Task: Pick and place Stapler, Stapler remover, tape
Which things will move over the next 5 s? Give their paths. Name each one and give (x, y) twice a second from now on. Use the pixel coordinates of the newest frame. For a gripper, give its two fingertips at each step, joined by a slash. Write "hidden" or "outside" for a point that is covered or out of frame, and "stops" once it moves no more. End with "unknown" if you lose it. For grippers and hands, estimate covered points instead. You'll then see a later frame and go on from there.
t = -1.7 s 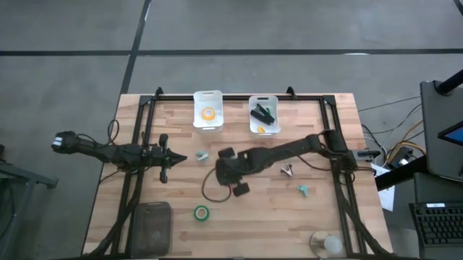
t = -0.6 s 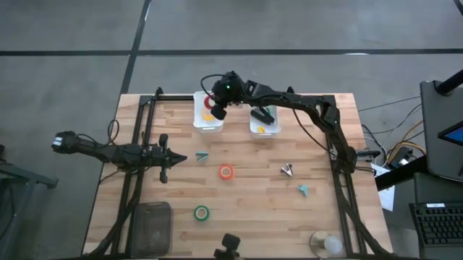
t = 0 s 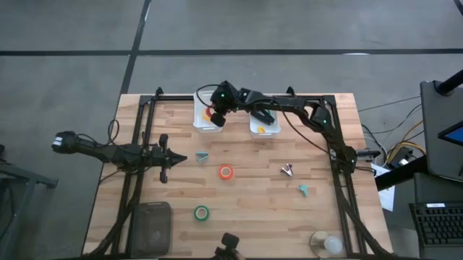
orange tape roll: (226, 172) (226, 172) (226, 172) (226, 172) (226, 172) (226, 172) (226, 172) (227, 172) (225, 169) (215, 143) (212, 114)
robot's right gripper: (213, 108)/(214, 106) (214, 111)/(216, 106) (218, 115)/(221, 107) (219, 158)/(218, 150) (226, 172)/(224, 163) (224, 172)/(223, 164) (225, 171)/(225, 163) (226, 171)/(225, 164) (226, 167)/(225, 166) (213, 142)/(213, 140) (213, 104)/(214, 103)

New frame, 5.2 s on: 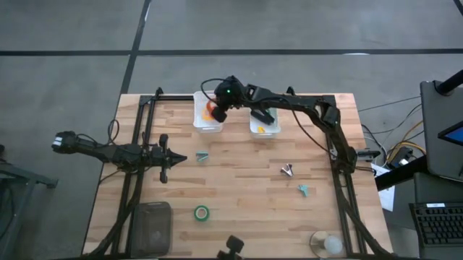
orange tape roll: (213, 105) (213, 111) (214, 115) (215, 121) stops
green tape roll: (201, 213) (201, 213) (201, 213) (201, 213) (201, 213) (201, 213) (201, 213) (201, 213) (206, 211) (212, 209) hidden
robot's right gripper: (215, 102)/(216, 101) (214, 109)/(215, 107) (214, 110)/(216, 108) (217, 113)/(219, 109) (216, 125)/(218, 118) (207, 183)/(204, 175) (208, 212)/(204, 205) (207, 217)/(203, 211) (207, 219)/(204, 214) (212, 216)/(209, 213) (217, 211)/(217, 211)

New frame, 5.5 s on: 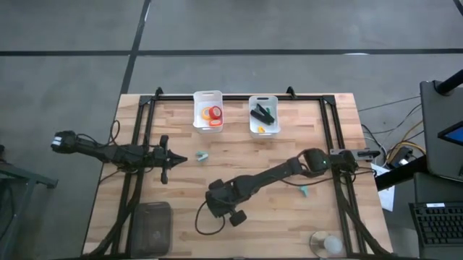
green tape roll: hidden (208, 206) (206, 205) (206, 205) (207, 204) (206, 199) hidden hidden hidden hidden (214, 116)
robot's right gripper: (222, 208)/(222, 208) (226, 196)/(226, 196) (213, 197)/(213, 192) (205, 210)/(206, 194) (210, 208)/(211, 196) (210, 199)/(210, 196) (214, 163)/(215, 158) (209, 114)/(210, 110) (212, 111)/(214, 106) (225, 124)/(227, 115) (254, 155)/(254, 146)

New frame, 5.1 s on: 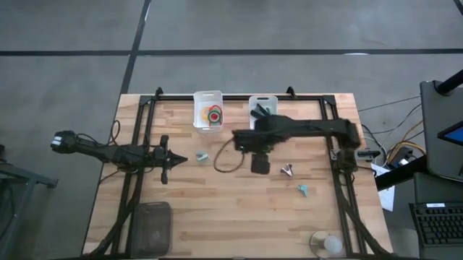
teal staple remover: (302, 190) hidden hidden hidden hidden hidden hidden (276, 183) (271, 180) (263, 174) (256, 163)
robot's left gripper: (187, 159)/(187, 160) (187, 159)/(187, 160) (187, 159)/(187, 160) (187, 159)/(187, 160) (187, 159)/(187, 160) (187, 159)/(187, 160) (187, 159)/(187, 160) (187, 159)/(187, 160) (187, 159)/(187, 160) (180, 145)/(180, 145) (195, 162)/(195, 163)
robot's right gripper: (258, 157)/(258, 148) (288, 174)/(291, 165) (304, 184)/(308, 178) (310, 187)/(311, 182) (307, 192)/(308, 187) (305, 188)/(305, 184) (301, 190)/(301, 190) (286, 188)/(286, 188) (272, 187)/(272, 187) (266, 178)/(266, 178) (259, 168)/(259, 168)

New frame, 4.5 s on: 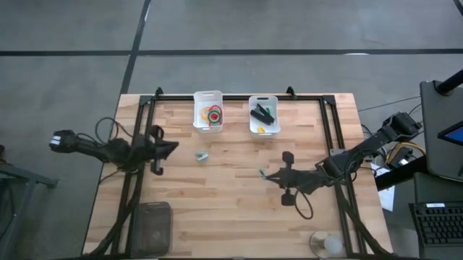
teal staple remover: (263, 174) (256, 163) (256, 156) (257, 154) (254, 153) (249, 151) (246, 154) (245, 155) (245, 155) (245, 156) (241, 160)
robot's left gripper: (180, 145)/(180, 145) (195, 162)/(195, 163) (228, 160)/(228, 162) (239, 154)/(241, 164) (241, 153)/(242, 163) (241, 153)/(242, 163) (241, 153)/(242, 162) (241, 155)/(242, 160) (242, 159)/(242, 159) (241, 161)/(241, 161) (238, 162)/(238, 162)
robot's right gripper: (266, 178)/(266, 178) (259, 168)/(259, 168) (259, 161)/(259, 161) (260, 160)/(260, 160) (257, 161)/(257, 161) (251, 157)/(251, 157) (248, 159)/(248, 159) (248, 160)/(248, 160) (248, 161)/(248, 161) (247, 164)/(247, 163) (251, 176)/(253, 165)

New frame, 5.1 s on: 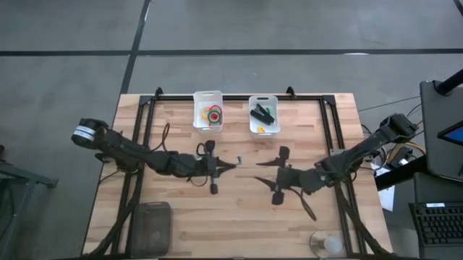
teal staple remover: (239, 161) (207, 193) (175, 218) (161, 224) (162, 219) hidden (161, 220) stops
robot's left gripper: (235, 165)/(235, 165) (204, 196)/(204, 196) (169, 222)/(169, 222) (150, 225)/(150, 226) (155, 220)/(158, 223) (189, 192)/(191, 197) (230, 158)/(233, 163) (251, 171)/(252, 175) stops
robot's right gripper: (255, 177)/(256, 165) (261, 178)/(263, 167) (261, 178)/(263, 167) (261, 178)/(263, 167) (261, 176)/(263, 166) (270, 166)/(275, 157) (277, 169)/(282, 161) (282, 171)/(287, 164) (282, 172)/(287, 166) (283, 169)/(283, 169) (278, 172)/(278, 172)

